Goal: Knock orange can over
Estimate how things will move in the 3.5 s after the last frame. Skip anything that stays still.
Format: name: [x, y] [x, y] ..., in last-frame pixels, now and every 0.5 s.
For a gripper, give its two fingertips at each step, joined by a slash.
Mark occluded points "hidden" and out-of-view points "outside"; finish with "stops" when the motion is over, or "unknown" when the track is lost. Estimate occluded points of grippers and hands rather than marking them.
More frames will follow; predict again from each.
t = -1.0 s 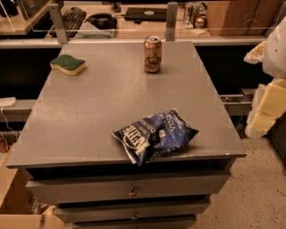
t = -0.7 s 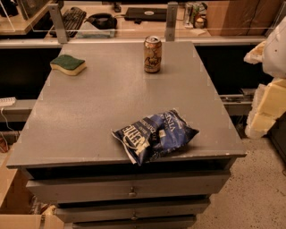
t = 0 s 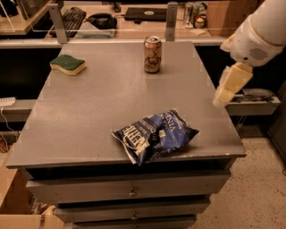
orange soda can: [152, 55] [152, 55] [152, 55] [152, 55] [152, 55] [147, 56] [134, 64] [117, 75]
robot gripper: [218, 104]/[223, 47] [191, 84]/[201, 40] [174, 73]/[187, 38] [160, 65]/[177, 36] [151, 60]/[168, 37] [142, 63]/[153, 39] [139, 66]/[145, 41] [138, 70]/[141, 42]

